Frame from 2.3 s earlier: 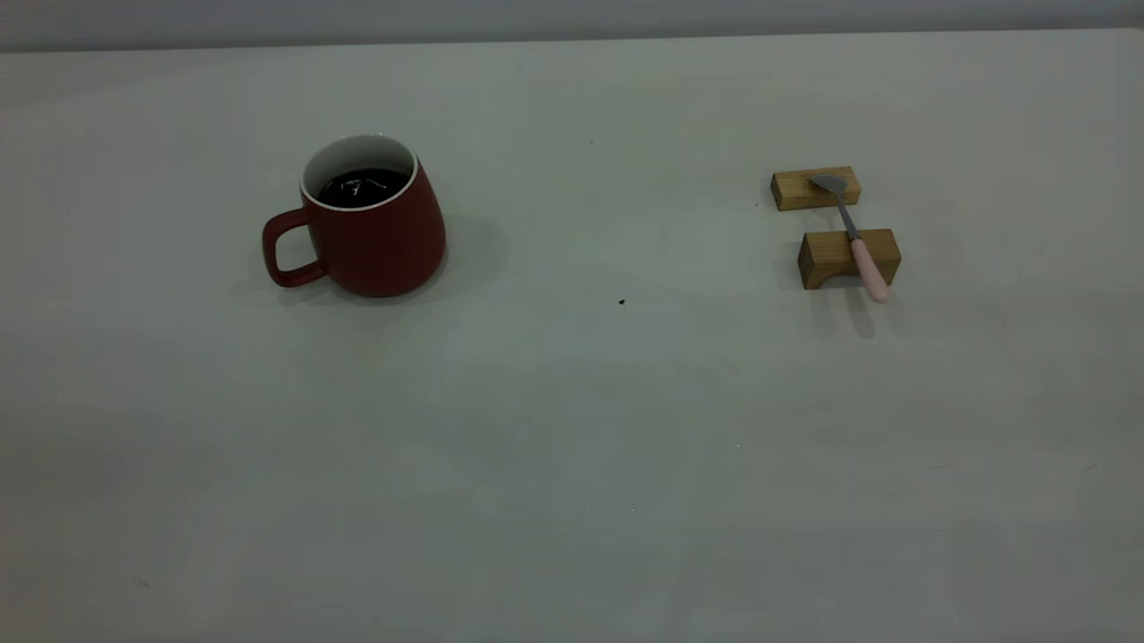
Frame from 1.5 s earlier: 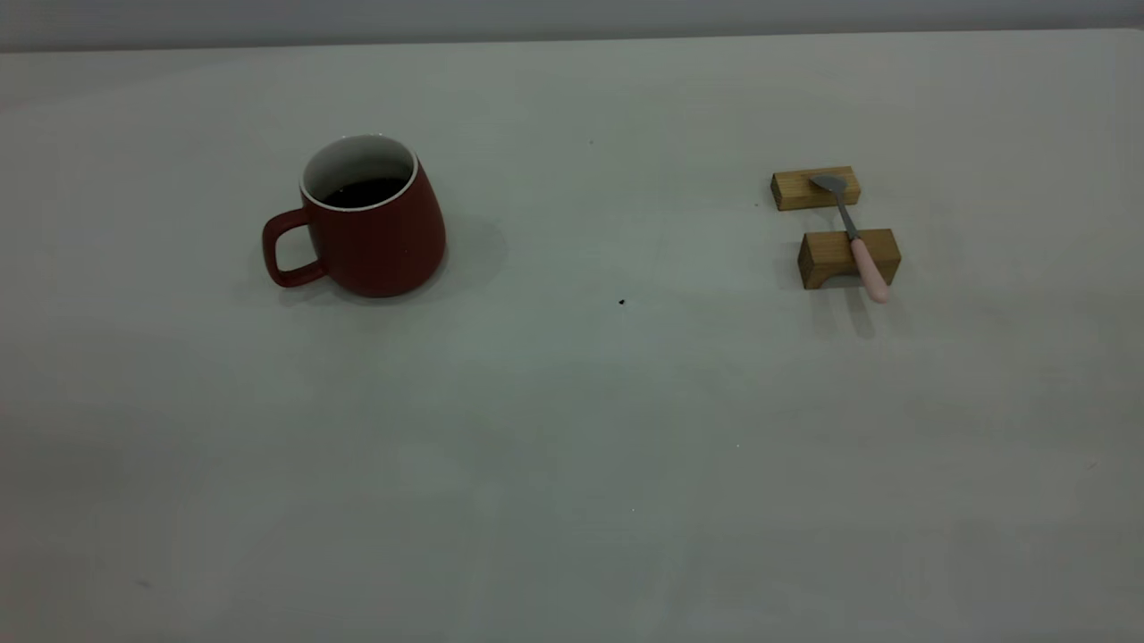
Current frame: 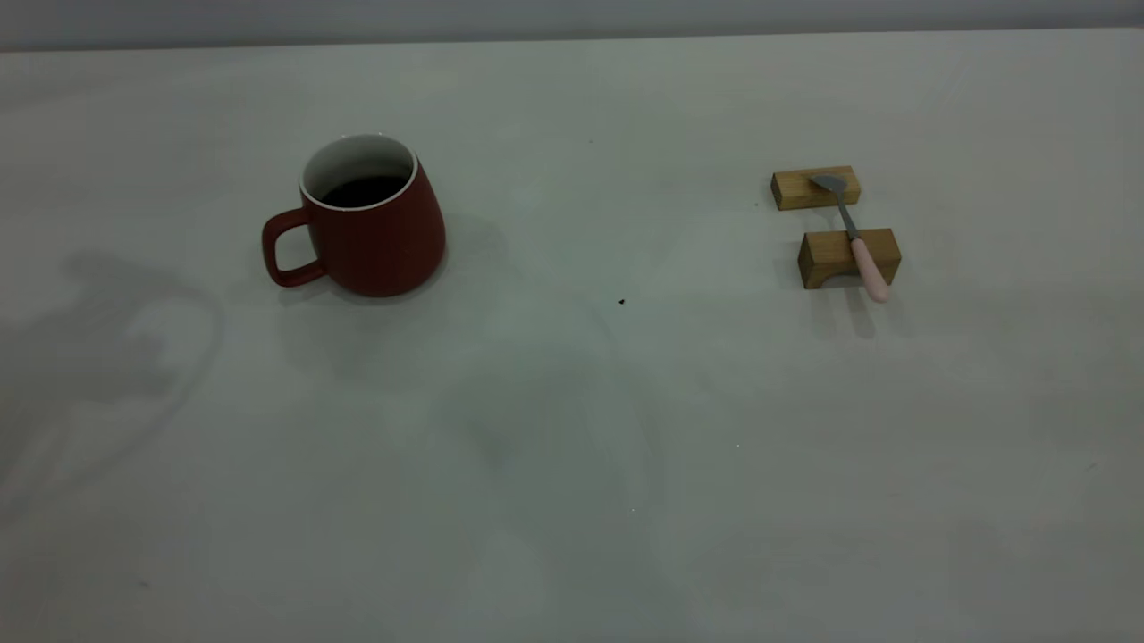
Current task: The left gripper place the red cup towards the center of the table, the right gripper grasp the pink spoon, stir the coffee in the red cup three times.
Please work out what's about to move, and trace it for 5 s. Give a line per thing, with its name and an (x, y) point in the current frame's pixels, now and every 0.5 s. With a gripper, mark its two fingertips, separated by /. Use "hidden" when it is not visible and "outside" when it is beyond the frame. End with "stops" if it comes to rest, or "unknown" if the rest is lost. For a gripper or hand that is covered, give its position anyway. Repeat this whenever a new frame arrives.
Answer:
red cup: (365, 218) (369, 218) (373, 218) (435, 218) (537, 217) (567, 216) stops
robot's left gripper: outside (184, 117)/(196, 163) (280, 181)/(263, 228) (375, 208)/(362, 250) (492, 194)/(487, 237) (431, 164)/(431, 204) outside outside outside outside outside

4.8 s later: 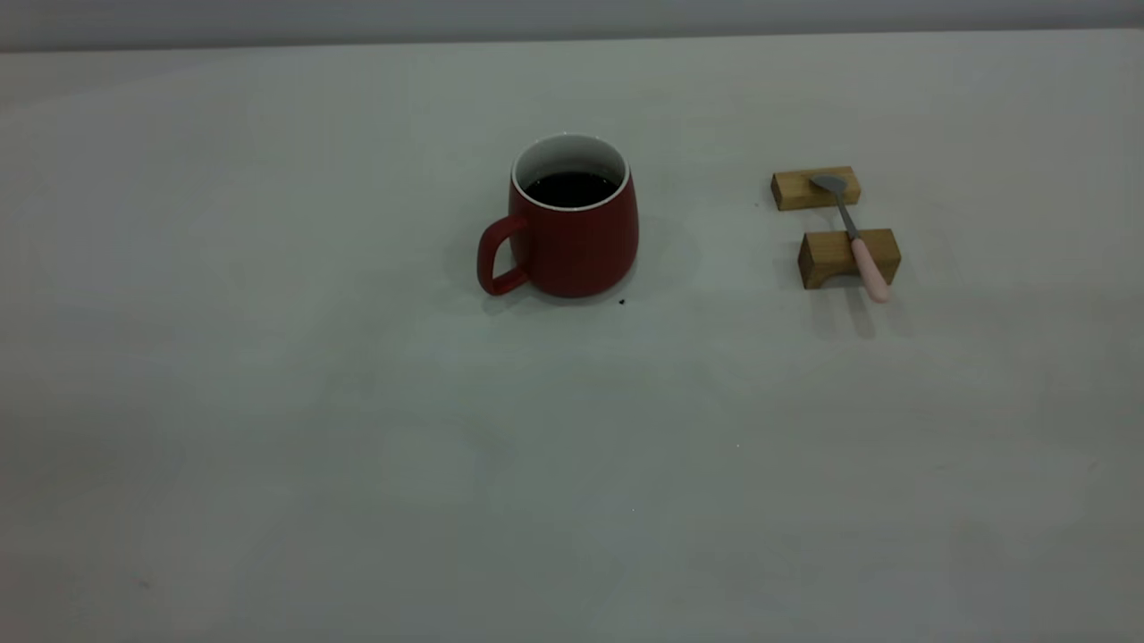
pink-handled spoon: (854, 238) (854, 238) (854, 238) (854, 238) (854, 238) (854, 238) (854, 238) (857, 228) (840, 162) (675, 45) (585, 45)
robot's right gripper: outside outside outside (1114, 57)/outside (875, 208)/(949, 214) (837, 235)/(904, 241) (828, 241)/(894, 245) (835, 304)/(890, 306) (834, 223)/(850, 226) (608, 7)/(616, 28) outside

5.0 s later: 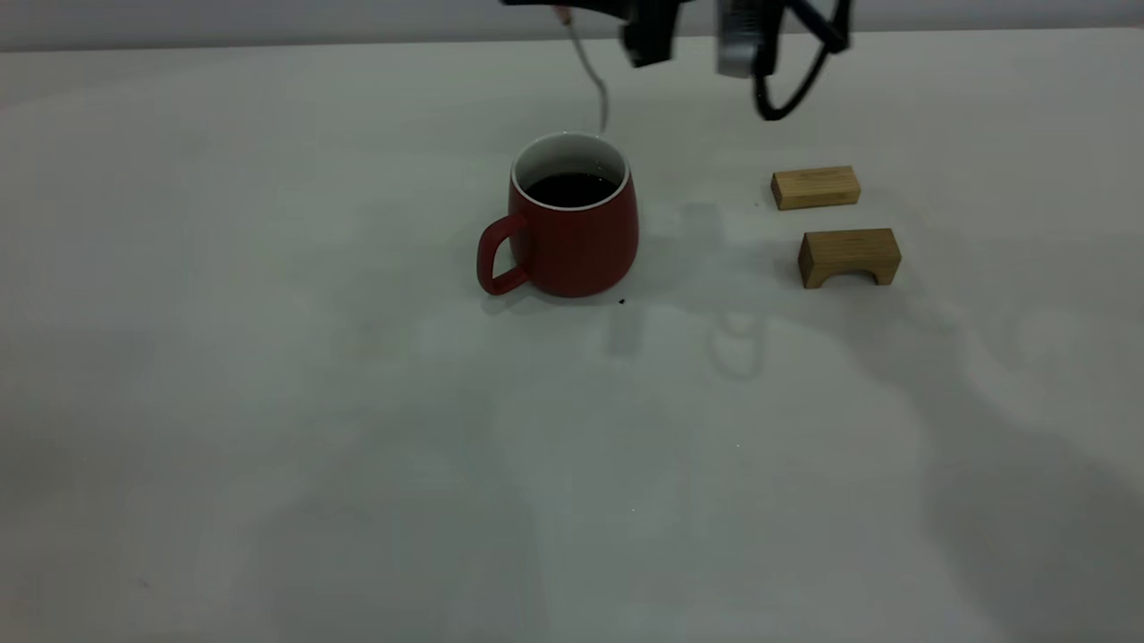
pink-handled spoon: (577, 45) (541, 70) (560, 135) (564, 156) (546, 141) (527, 145) (524, 142) (548, 131) (559, 160) (552, 199) (543, 194)
robot's right gripper: outside outside/(460, 9) (525, 90)/(523, 103) (480, 98)/(478, 110) (536, 123)/(534, 134) (501, 73)/(500, 87) (491, 101)/(490, 114) (511, 76)/(509, 89) (504, 63)/(501, 97) (560, 138)/(604, 196) outside

